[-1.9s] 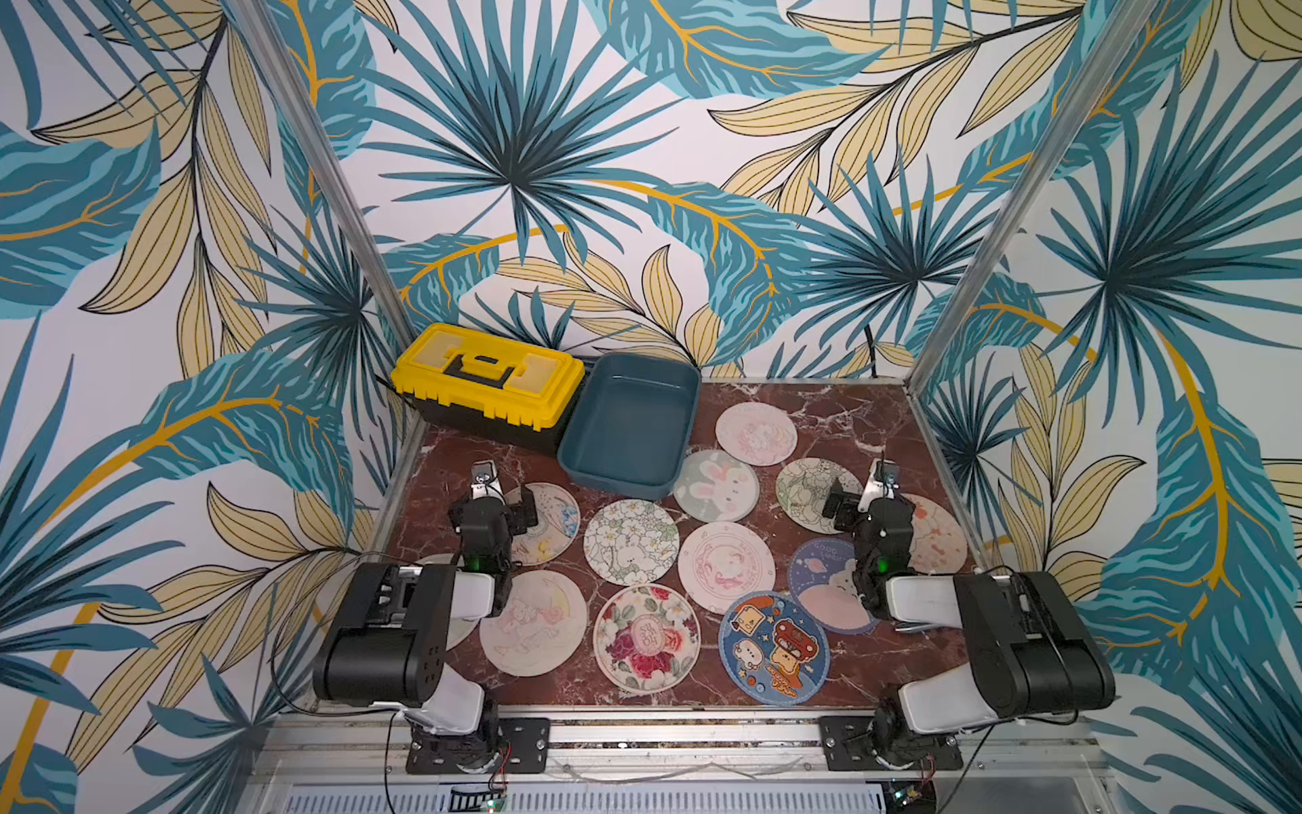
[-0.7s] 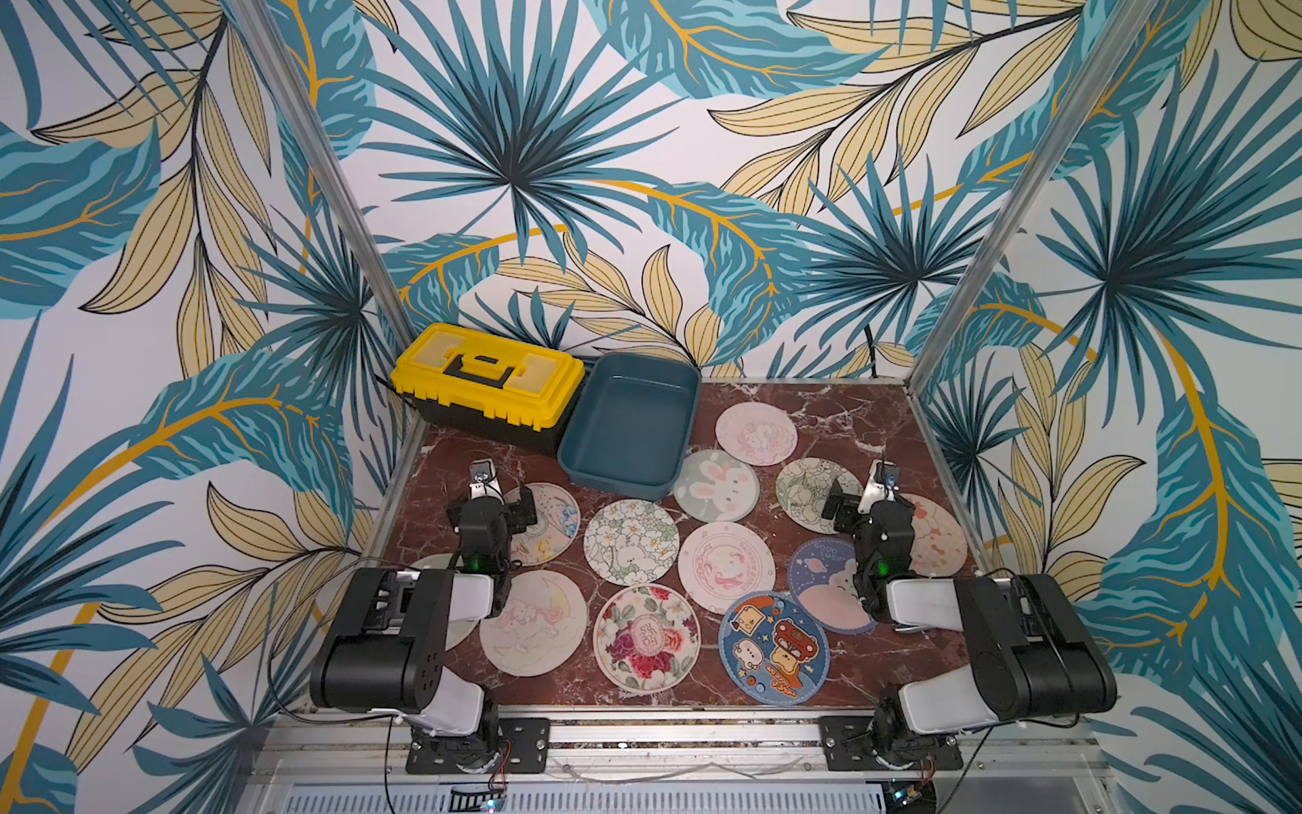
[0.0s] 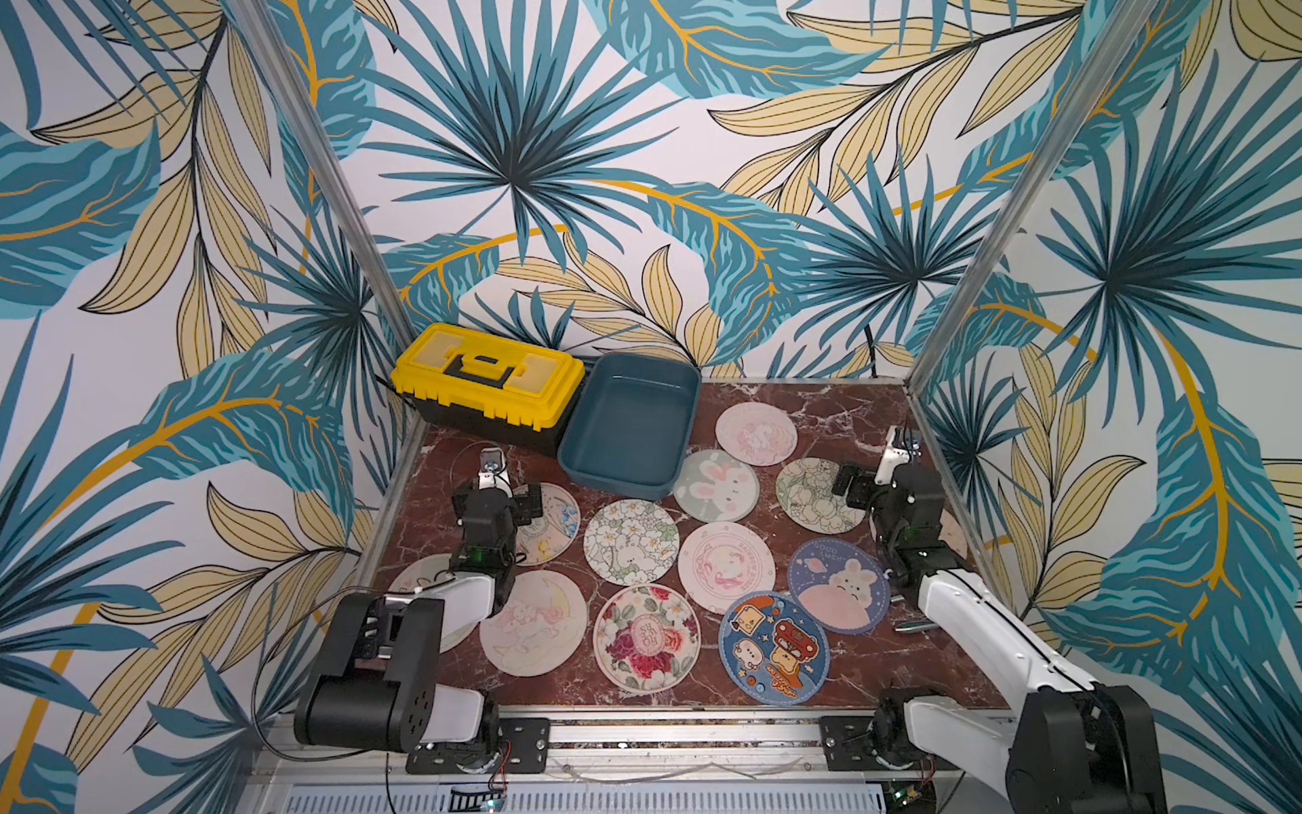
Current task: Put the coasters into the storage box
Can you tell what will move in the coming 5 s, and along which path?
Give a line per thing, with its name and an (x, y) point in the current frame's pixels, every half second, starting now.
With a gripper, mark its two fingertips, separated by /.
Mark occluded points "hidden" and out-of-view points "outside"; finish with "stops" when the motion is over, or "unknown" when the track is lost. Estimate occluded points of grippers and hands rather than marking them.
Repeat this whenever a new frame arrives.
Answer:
robot's left gripper: (475, 480)/(528, 476) (479, 483)/(530, 467) (494, 525)/(537, 496) (490, 548)/(531, 516) (492, 552)/(533, 521) (494, 548)/(527, 524) (506, 536)/(516, 528) (510, 532)/(513, 530) (512, 531)/(513, 530) (515, 522)/(516, 521) (526, 508)/(527, 507)
robot's right gripper: (844, 457)/(899, 467) (792, 461)/(843, 466) (728, 450)/(776, 449) (658, 476)/(702, 464) (650, 480)/(694, 468) (651, 480)/(695, 467) (651, 478)/(695, 464) (639, 495)/(681, 478) (592, 530)/(629, 509) (590, 531)/(627, 510) (569, 527)/(601, 502)

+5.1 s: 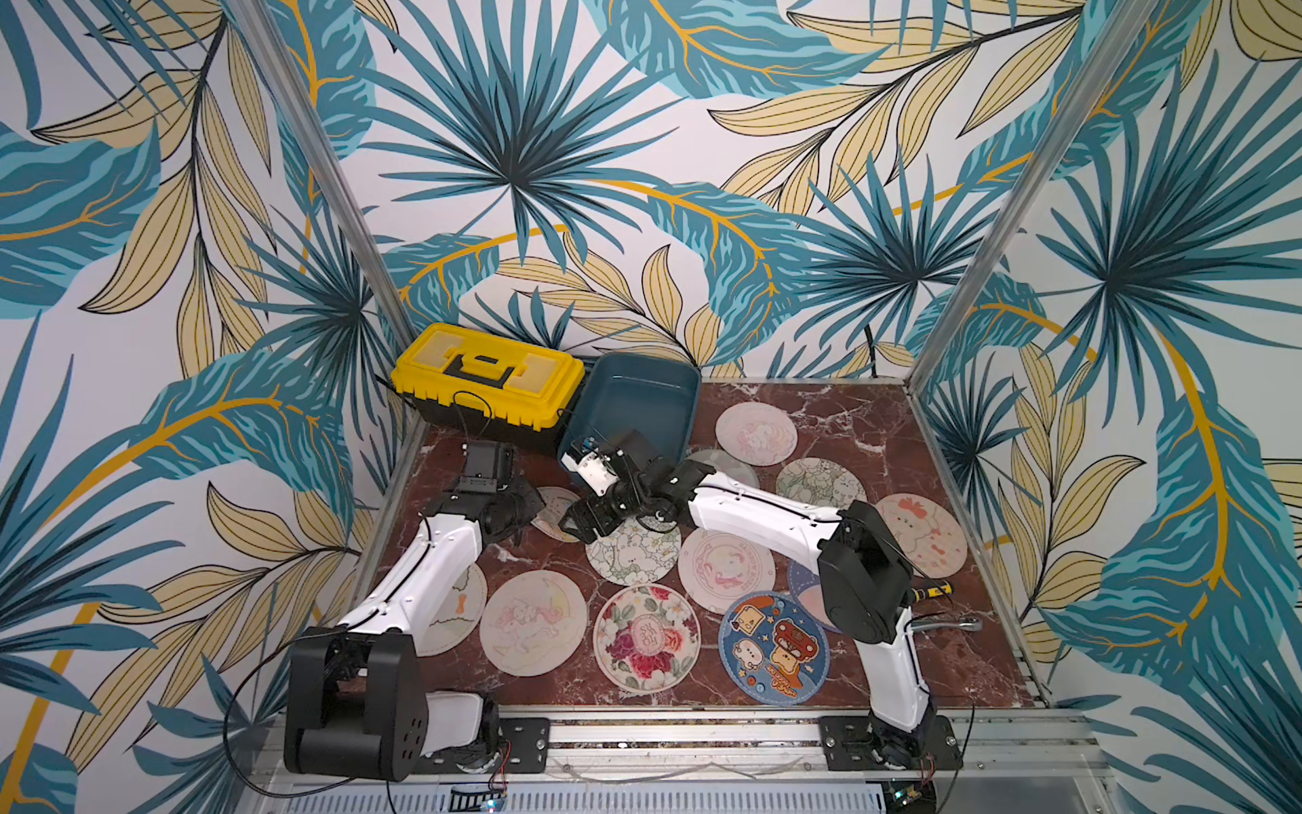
cream coaster with colorful pastel pattern: (551, 513) (549, 513) (549, 513) (553, 493) (568, 461) (607, 423) (633, 414) (627, 424) (621, 437) (621, 443) (621, 450)
robot's left gripper: (530, 507)/(531, 506) (533, 504)/(534, 503) (534, 499)/(535, 498) (517, 504)/(542, 486) (492, 501)/(534, 469) (503, 494)/(544, 465) (522, 489)/(563, 465) (523, 494)/(564, 471) (525, 500)/(566, 477) (525, 511)/(566, 487) (544, 523)/(587, 503)
robot's right gripper: (561, 526)/(591, 502) (546, 533)/(570, 513) (538, 521)/(553, 510) (548, 511)/(549, 510) (573, 478)/(574, 477) (611, 434)/(613, 433) (648, 413)/(650, 413) (631, 424)/(632, 423) (607, 444)/(623, 437) (605, 457)/(628, 448) (625, 455)/(650, 445)

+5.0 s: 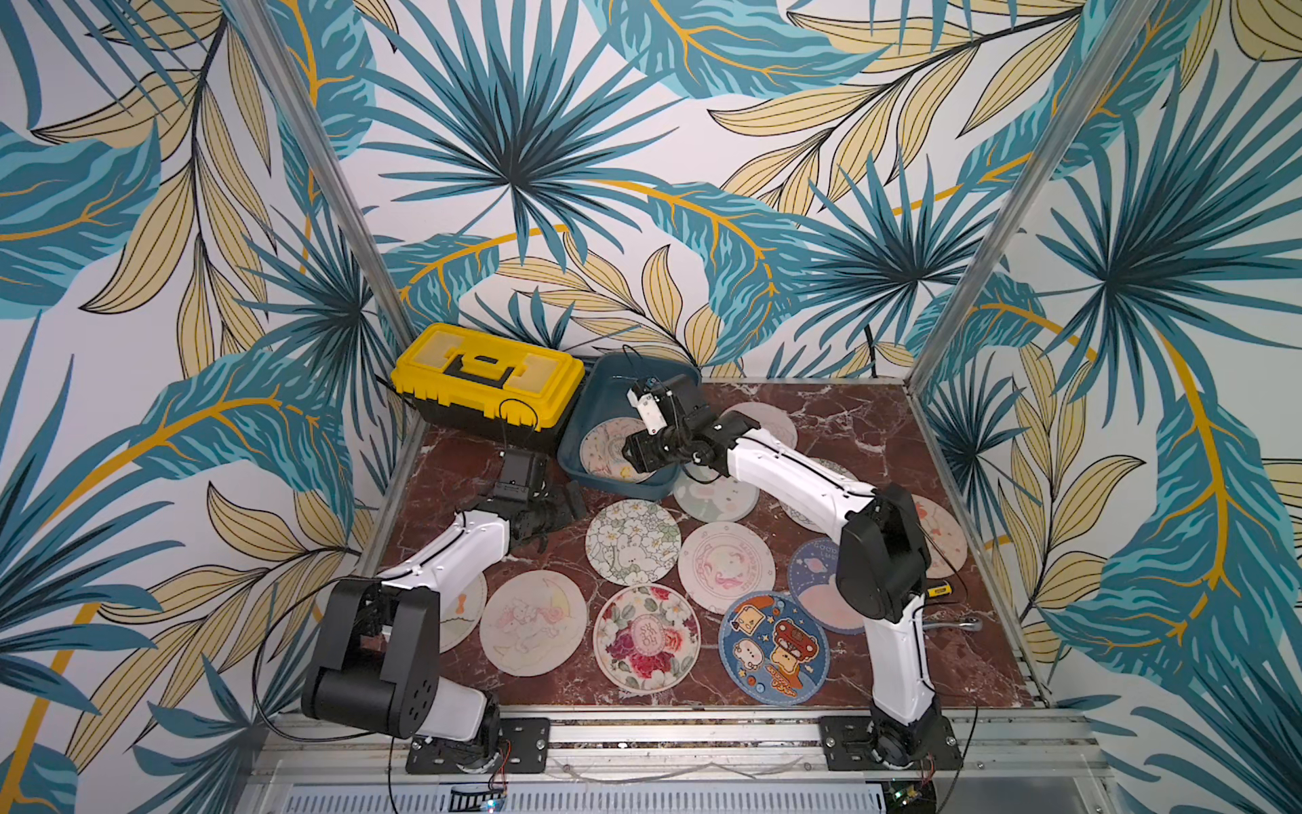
white coaster with green floral pattern: (631, 541) (631, 541) (631, 541) (631, 541) (640, 541) (649, 541) (654, 541) (658, 537) (651, 508) (633, 453) (629, 437)
robot's left gripper: (542, 523)/(586, 503) (572, 522)/(617, 510) (579, 529)/(624, 520) (584, 534)/(627, 525) (600, 533)/(629, 526) (612, 535)/(634, 530) (603, 537)/(626, 531) (583, 518)/(608, 511) (573, 516)/(597, 508) (564, 499)/(590, 492) (561, 497)/(588, 490)
robot's right gripper: (623, 453)/(648, 444) (664, 522)/(691, 514) (661, 536)/(686, 529) (659, 533)/(684, 526) (651, 532)/(675, 525) (653, 534)/(667, 530) (661, 535)/(663, 534) (661, 521)/(663, 520) (649, 503)/(651, 503) (631, 435)/(633, 435) (623, 428)/(625, 427)

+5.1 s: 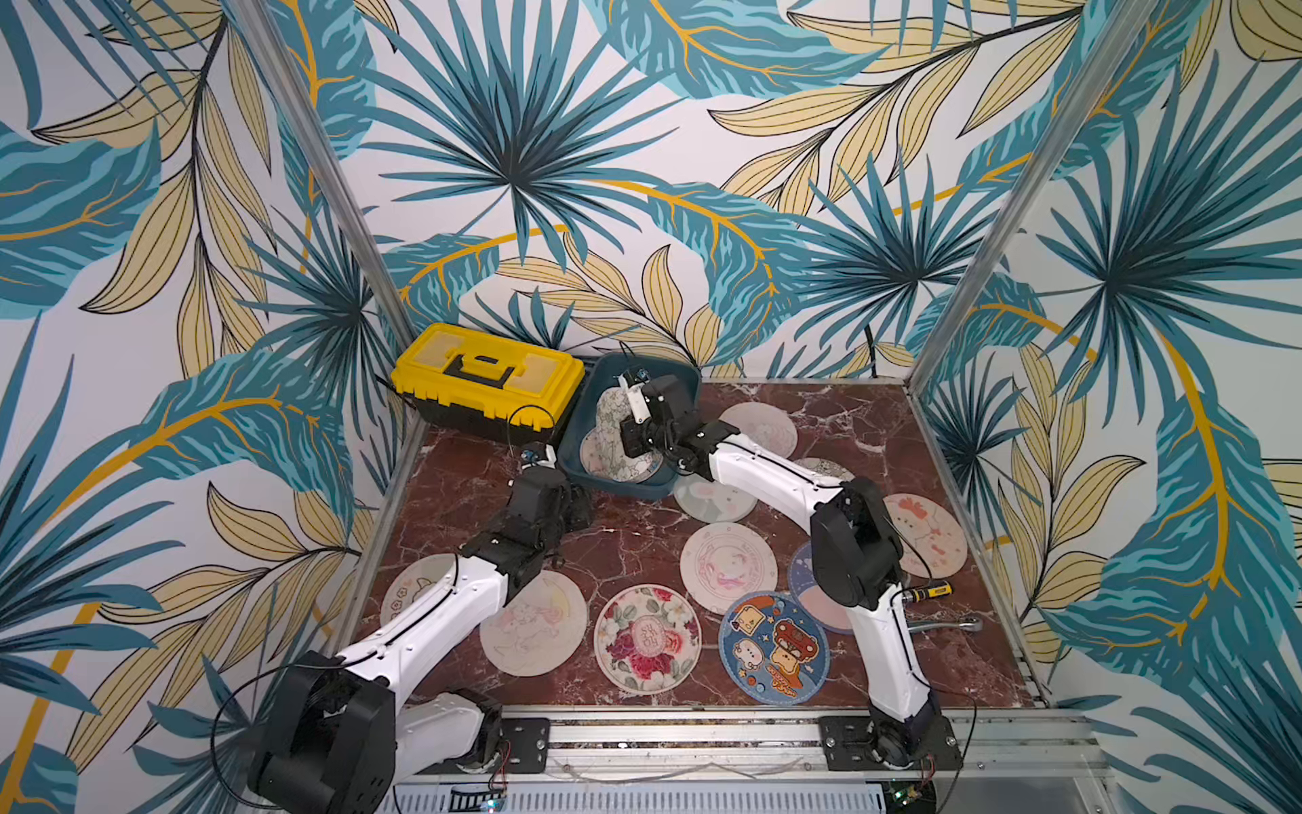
robot's left gripper: (561, 498)/(588, 490) (566, 499)/(593, 494) (570, 500)/(597, 495) (573, 500)/(600, 495) (577, 501)/(603, 497) (595, 526)/(622, 525) (626, 539)/(654, 544) (672, 541)/(698, 553) stops
robot's right gripper: (622, 425)/(624, 424) (631, 427)/(633, 427) (635, 427)/(655, 421) (631, 429)/(665, 417) (657, 411)/(697, 401) (685, 506)/(723, 496) (695, 527)/(734, 522) (732, 545)/(772, 548) (734, 561)/(773, 567) (740, 556)/(777, 563) (735, 554)/(762, 561)

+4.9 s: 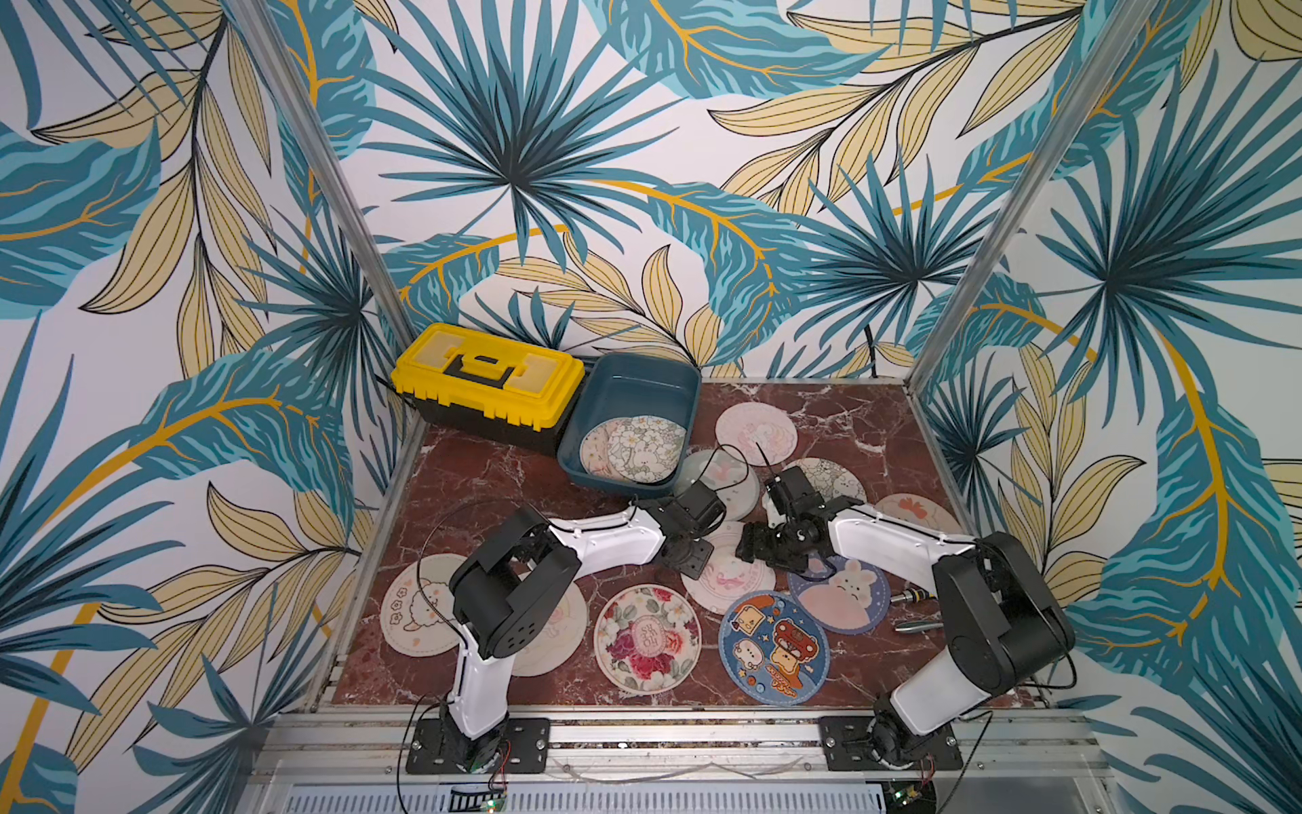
pale pink patterned coaster: (726, 566) (726, 564) (736, 543) (740, 509) (707, 457) (667, 436) (631, 438) (635, 442) stops
robot's left gripper: (673, 548)/(699, 562) (675, 546)/(701, 560) (668, 534)/(700, 550) (657, 502)/(699, 518) (619, 493)/(669, 498) (591, 494)/(641, 495) (580, 485)/(631, 487) (576, 484)/(627, 486) (576, 485)/(626, 487) (578, 488)/(628, 490) (582, 494)/(631, 496)
robot's right gripper: (737, 555)/(769, 563) (741, 557)/(749, 559) (748, 529)/(750, 529) (752, 494)/(754, 494) (723, 436)/(725, 436) (660, 415)/(662, 415) (631, 426)/(632, 425) (641, 431)/(643, 430) (638, 429)/(655, 427) (633, 432)/(659, 428) (643, 417)/(673, 413)

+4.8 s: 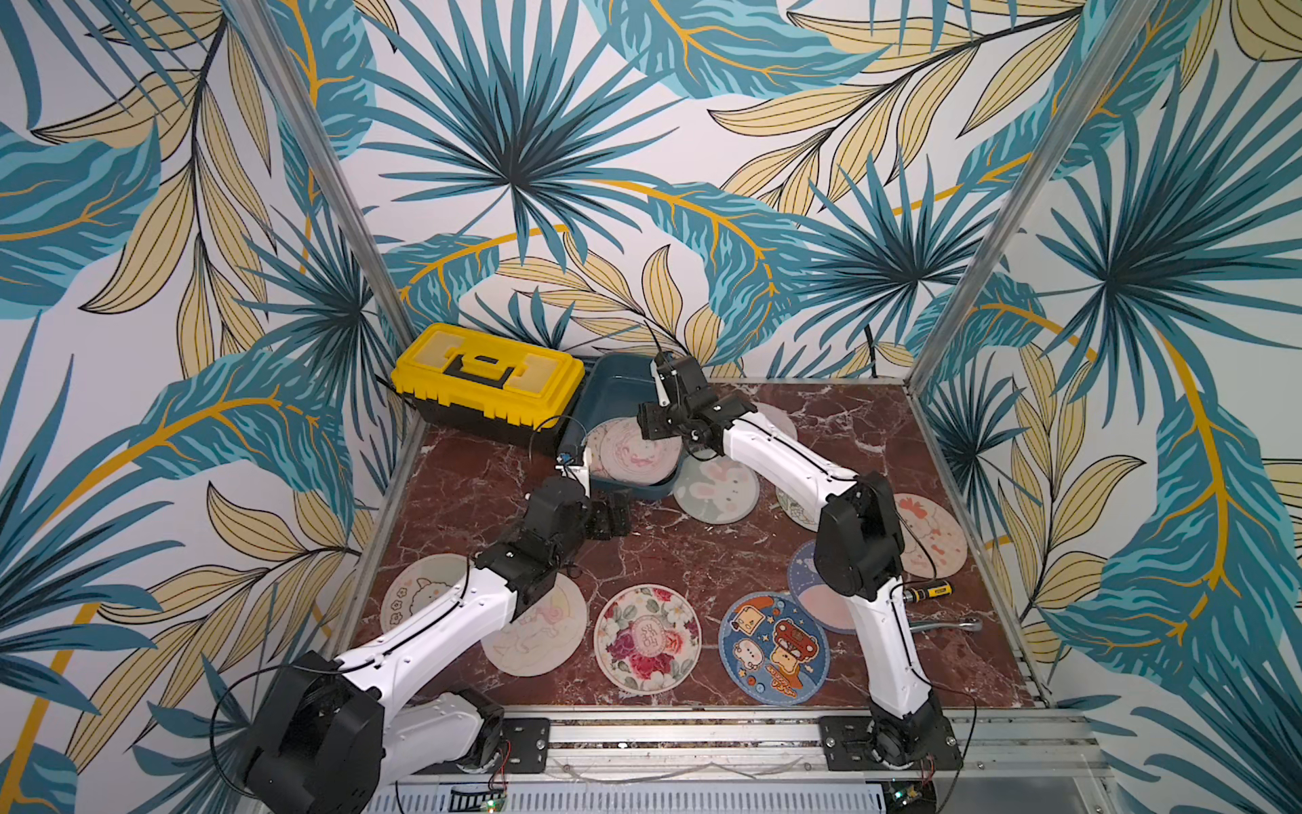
pale green bunny coaster: (714, 486) (714, 486) (714, 486) (714, 486) (714, 486) (714, 486) (715, 485) (717, 484) (726, 481) (732, 473) (715, 451)
robot's left gripper: (580, 491)/(630, 493) (595, 504)/(642, 509) (665, 497)/(709, 514) (710, 508)/(750, 533) (709, 511)/(747, 539) (709, 513)/(746, 541) (710, 513)/(747, 540) (711, 512)/(747, 539) (713, 507)/(749, 534) (715, 489)/(754, 518) (675, 470)/(719, 490)
robot's right gripper: (638, 419)/(667, 415) (658, 442)/(688, 440) (705, 442)/(735, 446) (745, 462)/(773, 471) (740, 475)/(766, 484) (738, 482)/(760, 492) (735, 482)/(747, 488) (737, 485)/(739, 486) (745, 475)/(747, 476) (754, 476)/(755, 476) (738, 445)/(739, 445)

